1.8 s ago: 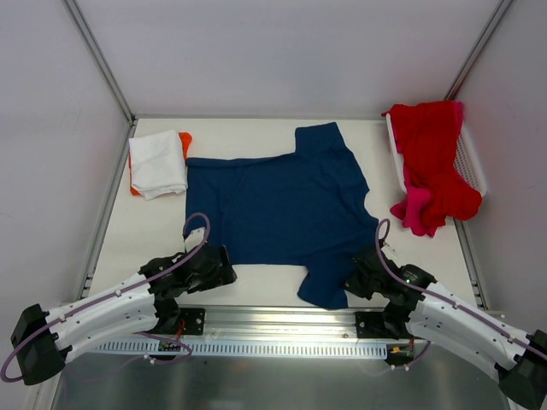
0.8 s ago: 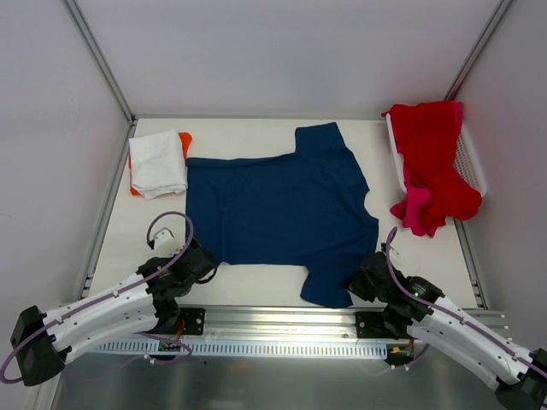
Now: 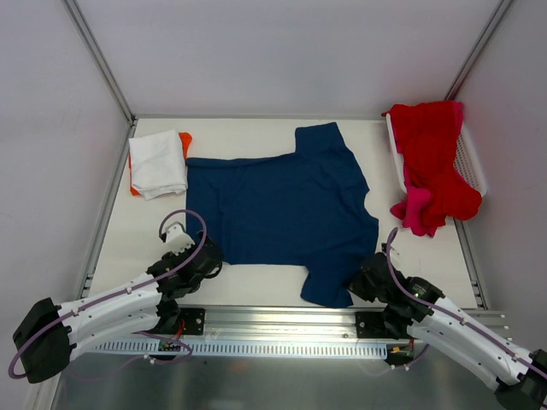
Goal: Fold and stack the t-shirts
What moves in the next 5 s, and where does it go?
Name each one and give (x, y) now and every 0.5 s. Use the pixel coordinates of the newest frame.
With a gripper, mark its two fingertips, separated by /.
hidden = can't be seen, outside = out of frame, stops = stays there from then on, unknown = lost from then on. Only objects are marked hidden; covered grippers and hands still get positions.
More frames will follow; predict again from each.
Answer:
navy blue t-shirt: (289, 213) (289, 213) (290, 213) (291, 212) (289, 207) (288, 203) (288, 198) (287, 195) (287, 191) stops
robot's left gripper: (192, 262)/(216, 248) (204, 257)/(212, 252) (210, 257)/(210, 257) (207, 255)/(207, 255) (199, 255)/(199, 255) (192, 243)/(192, 243) (183, 233)/(184, 232) (187, 226)/(188, 226) (196, 211)/(197, 211) (196, 203)/(198, 203) (183, 201)/(209, 189)
robot's right gripper: (345, 284)/(345, 284) (345, 284)/(345, 284) (346, 284)/(346, 284) (360, 267)/(360, 267) (367, 249)/(367, 249) (365, 235)/(365, 235) (347, 212)/(347, 212) (341, 193)/(341, 193) (339, 182)/(339, 182) (326, 165)/(327, 166) (315, 164)/(340, 171)

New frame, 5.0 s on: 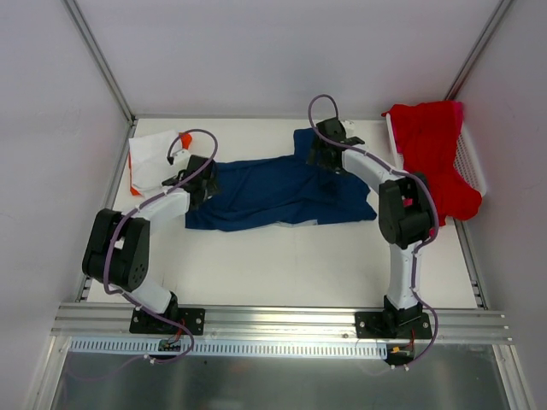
robot's left gripper: (183, 201)/(209, 189) (177, 216)/(202, 200) (187, 237)/(208, 222) (186, 231)/(204, 219) (179, 230)/(195, 219) (181, 228)/(192, 221) (186, 225)/(187, 225) (189, 226)/(190, 226) (184, 229)/(185, 229) (163, 218)/(189, 200) (171, 206)/(199, 191)
robot's right gripper: (315, 164)/(340, 171) (332, 167)/(361, 177) (341, 202)/(369, 212) (341, 204)/(365, 212) (340, 213)/(340, 213) (338, 210)/(338, 210) (340, 209)/(340, 209) (351, 214)/(351, 214) (359, 220)/(359, 220) (373, 199)/(396, 217) (340, 150)/(360, 164)

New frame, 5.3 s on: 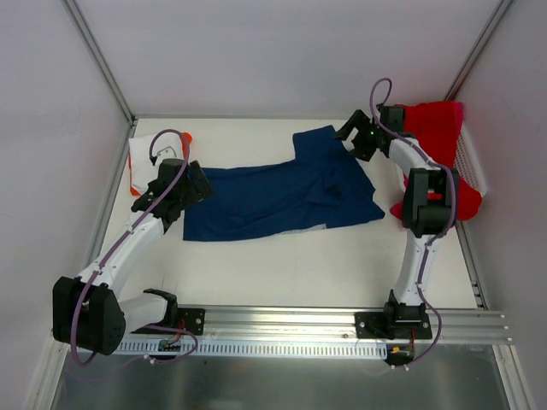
robot's left gripper: (180, 200)/(207, 187) (187, 202)/(213, 192) (192, 202)/(218, 192) (193, 201)/(219, 190) (193, 202)/(219, 192) (193, 204)/(219, 193) (195, 205)/(221, 194) stops
robot's right gripper: (332, 138)/(348, 152) (343, 111)/(358, 124) (335, 119)/(348, 133) (302, 123)/(315, 136) (313, 135)/(313, 135) (311, 128)/(320, 138) (312, 129)/(327, 142) (326, 122)/(345, 132) (331, 123)/(350, 133) (321, 126)/(337, 138) (305, 129)/(320, 139)

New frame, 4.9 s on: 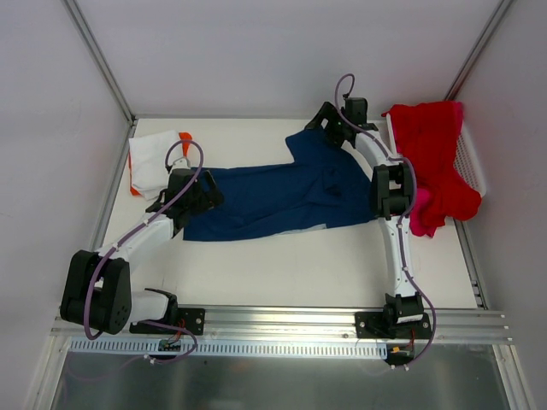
robot's left gripper: (196, 206)/(221, 195) (196, 206)/(221, 196) (197, 200)/(222, 191) (189, 184)/(214, 175) (192, 182)/(215, 172) (189, 178)/(208, 160) (192, 176)/(207, 158) (193, 173)/(205, 159) stops
robot's right gripper: (307, 128)/(323, 139) (314, 134)/(314, 134) (319, 142)/(319, 142) (347, 128)/(347, 128) stops

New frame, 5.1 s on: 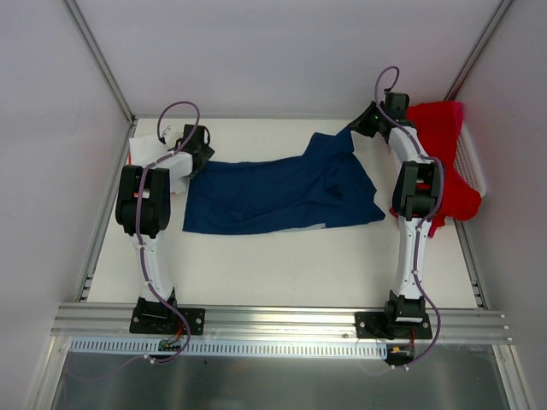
navy blue t-shirt: (285, 189) (285, 189) (285, 189) (285, 190) (284, 194) (282, 201) (281, 204) (281, 206) stops
robot's left gripper: (194, 169)/(206, 155) (200, 163)/(200, 162) (201, 164)/(201, 164) (199, 156)/(199, 155) (201, 170)/(202, 170) (195, 172)/(196, 172) (191, 182)/(192, 182) (189, 198)/(190, 198) (176, 221)/(199, 205) (174, 219)/(198, 203) (174, 210)/(198, 194)
robot's right gripper: (349, 126)/(349, 126) (349, 127)/(349, 127) (348, 129)/(348, 129) (351, 137)/(351, 137) (355, 140)/(355, 140) (354, 164)/(354, 164) (356, 185)/(356, 185) (357, 212)/(357, 212) (356, 222)/(366, 230) (353, 217)/(373, 233) (359, 221)/(372, 231)

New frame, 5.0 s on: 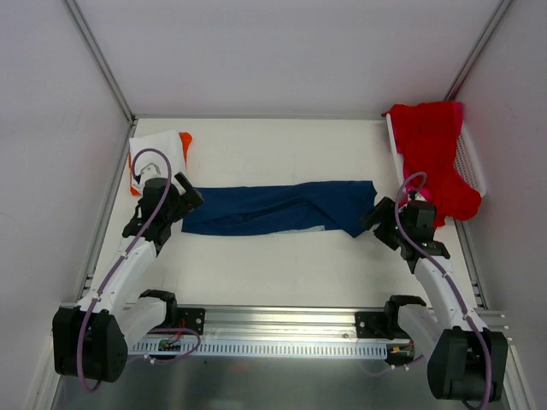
navy blue t-shirt: (284, 208) (284, 208) (284, 208) (284, 208) (284, 208) (284, 208) (284, 208) (284, 208) (279, 202) (274, 189) (265, 178)
robot's right gripper: (358, 219)/(375, 232) (355, 215)/(355, 215) (347, 195)/(347, 195) (343, 171)/(343, 171) (355, 161)/(355, 161) (367, 219)/(367, 219) (361, 212)/(361, 212) (356, 209)/(356, 209) (350, 196)/(350, 196) (337, 162)/(337, 162) (319, 132)/(321, 136)

